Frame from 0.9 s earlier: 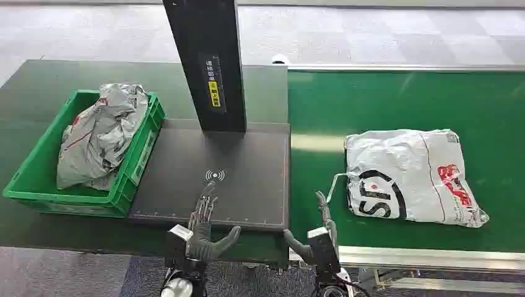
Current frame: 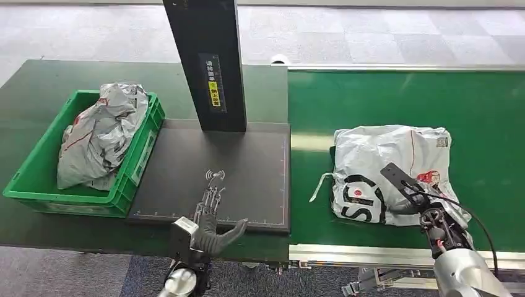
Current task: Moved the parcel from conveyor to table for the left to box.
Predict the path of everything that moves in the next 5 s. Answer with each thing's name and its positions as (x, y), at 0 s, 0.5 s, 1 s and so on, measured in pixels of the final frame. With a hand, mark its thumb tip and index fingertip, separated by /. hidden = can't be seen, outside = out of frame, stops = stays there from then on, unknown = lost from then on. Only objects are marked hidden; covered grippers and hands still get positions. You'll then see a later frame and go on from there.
white SF plastic parcel: (395, 175) (384, 173) (357, 119) (273, 117) (231, 143) (242, 180) (244, 190) (244, 188) (234, 175) (190, 131) (96, 96)
left robot hand: (245, 222)/(218, 176) (243, 219)/(217, 174) (213, 205)/(178, 161) (172, 183)/(122, 141) (149, 170)/(90, 130) (187, 174)/(147, 126) (248, 200)/(233, 148) (255, 193)/(249, 165) (232, 174)/(229, 156) (160, 125)/(150, 107) (78, 85)/(69, 68)
right robot hand: (390, 208)/(395, 182) (384, 199)/(387, 179) (372, 134)/(388, 121) (302, 125)/(319, 110) (253, 146)/(274, 108) (283, 149)/(318, 76) (388, 162)/(432, 82) (416, 157)/(463, 93) (416, 154)/(464, 99) (415, 165)/(463, 117) (414, 167)/(460, 119)

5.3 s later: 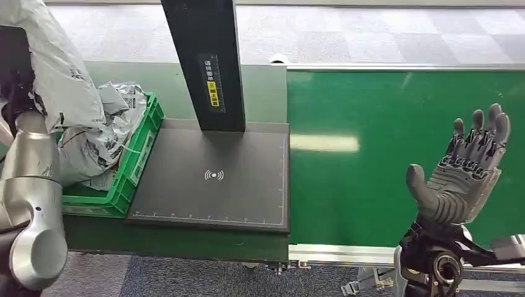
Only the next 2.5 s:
white SF plastic parcel: (39, 75) (38, 68) (26, 65) (11, 64) (31, 73) (89, 117)
left robot hand: (29, 62)/(21, 45) (27, 59)/(19, 42) outside outside outside (100, 97)/(87, 87)
right robot hand: (413, 167)/(459, 121) (414, 168)/(459, 124) (412, 170)/(457, 128) (409, 171)/(453, 131) (411, 170)/(456, 131) (413, 168)/(459, 129)

